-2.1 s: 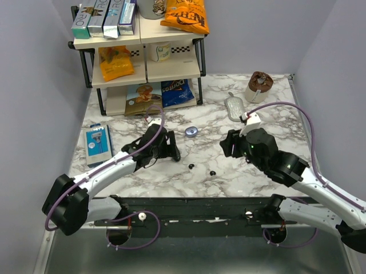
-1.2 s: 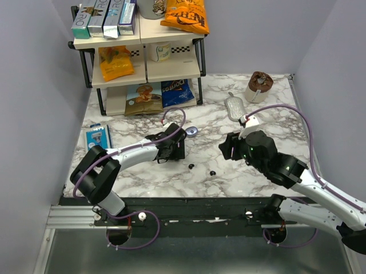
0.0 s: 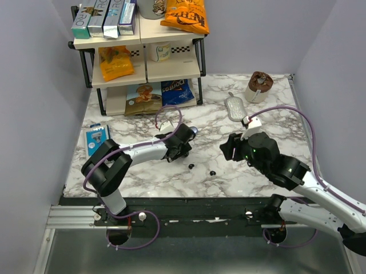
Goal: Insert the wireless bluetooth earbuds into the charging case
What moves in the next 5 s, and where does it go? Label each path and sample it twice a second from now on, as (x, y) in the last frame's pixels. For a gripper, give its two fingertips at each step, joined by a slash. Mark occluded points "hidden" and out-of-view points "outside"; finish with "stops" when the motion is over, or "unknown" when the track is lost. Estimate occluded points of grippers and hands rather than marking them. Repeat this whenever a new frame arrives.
robot's left gripper: (179, 154)/(188, 148) (172, 145)/(188, 142) (173, 146)/(186, 156) (177, 146)/(186, 158) (179, 144)/(187, 156) (180, 146)/(187, 157) (181, 146)/(188, 156) (179, 144)/(187, 154) (183, 143)/(192, 153) (196, 148)/(204, 161) (196, 148)/(205, 161)
robot's right gripper: (221, 145)/(231, 142) (223, 144)/(234, 142) (225, 144)/(236, 141) (226, 146)/(236, 143) (226, 147)/(237, 144) (227, 147)/(237, 144) (227, 147)/(237, 144) (226, 147)/(237, 144) (221, 147)/(231, 144) (205, 158)/(217, 150) (200, 159)/(212, 151)

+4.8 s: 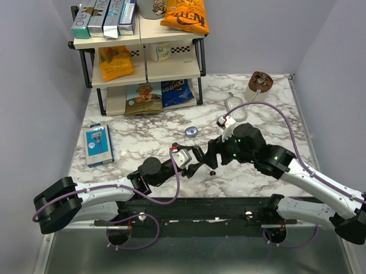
robot's right gripper: (201, 159)/(214, 151) (199, 157)/(211, 149) (199, 156)/(212, 148) (199, 155)/(212, 147) (196, 157)/(209, 149) (197, 155)/(210, 147) (199, 154)/(212, 147) (201, 153)/(214, 146) (200, 153)/(211, 146) (199, 152)/(206, 148) (197, 151)/(200, 149)

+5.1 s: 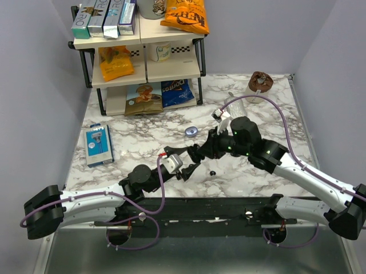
black charging case: (195, 154) (201, 150) (209, 152) (211, 156) (207, 159) (204, 162) (204, 161) (204, 159) (203, 157) (196, 157) (190, 156)
robot's left gripper: (192, 149)/(201, 162) (188, 146)/(201, 163) (188, 147)/(200, 165) (199, 154)/(202, 172) (206, 155)/(208, 172) (207, 158)/(209, 172) (208, 157)/(209, 168) (208, 161)/(209, 166) (206, 160)/(207, 165) (189, 155)/(192, 159) (190, 155)/(193, 159)
robot's right gripper: (198, 150)/(200, 149) (203, 148)/(204, 148) (211, 149)/(212, 147) (217, 152)/(217, 151) (209, 158)/(210, 157) (206, 157)/(207, 156) (206, 157)/(206, 155) (205, 159)/(207, 152) (209, 154)/(216, 140) (216, 160)/(222, 157) (213, 171)/(218, 169)

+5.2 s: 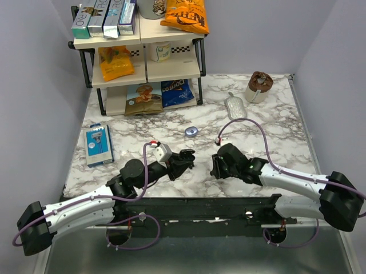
robot's right gripper: (213, 172)/(219, 170) (217, 168)/(223, 167) (212, 170)/(217, 170) (211, 171)/(216, 171) (211, 166)/(218, 166) (215, 166)/(220, 165) (204, 161)/(210, 159) (209, 168)/(217, 168) (209, 170)/(214, 170) (211, 171)/(214, 171) (212, 173)/(213, 173)

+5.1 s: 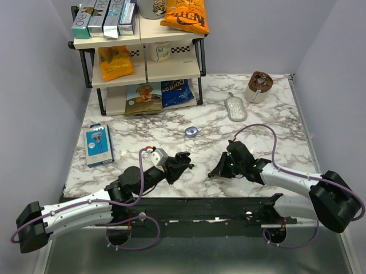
black charging case: (183, 157) (187, 152) (197, 140) (208, 132) (218, 129) (223, 128) (225, 129) stops
black earbud: (210, 175) (219, 153) (227, 137) (231, 131) (230, 129) hidden hidden hidden hidden hidden hidden
robot's left gripper: (187, 160)/(190, 163) (186, 155)/(190, 159) (201, 141)/(205, 144) (212, 132)/(215, 135) (223, 128)/(227, 132) (228, 130)/(231, 134) stops
robot's right gripper: (212, 173)/(213, 173) (218, 149)/(218, 149) (233, 134)/(233, 133) (236, 126)/(236, 126) (233, 125)/(233, 125) (231, 127)/(231, 127) (233, 127)/(233, 127) stops

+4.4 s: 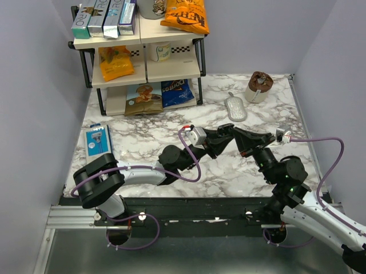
black charging case: (226, 130) (227, 130) (227, 131) (227, 130) (226, 130) (206, 129) (179, 130) (170, 134) (165, 136) stops
robot's left gripper: (231, 131)/(234, 135) (231, 131)/(234, 135) (231, 131)/(235, 135) (232, 131)/(235, 136) (232, 131)/(235, 135) (218, 132)/(221, 137) (183, 131)/(187, 134) (173, 135)/(177, 138) (171, 137)/(175, 140) stops
robot's right gripper: (233, 128)/(233, 128) (233, 129)/(235, 128) (234, 130)/(238, 128) (236, 131)/(241, 128) (235, 130)/(241, 127) (241, 124)/(248, 122) (205, 148)/(210, 146) (192, 164)/(196, 163) (187, 165)/(193, 164) (186, 165)/(192, 163) (192, 164)/(200, 161)

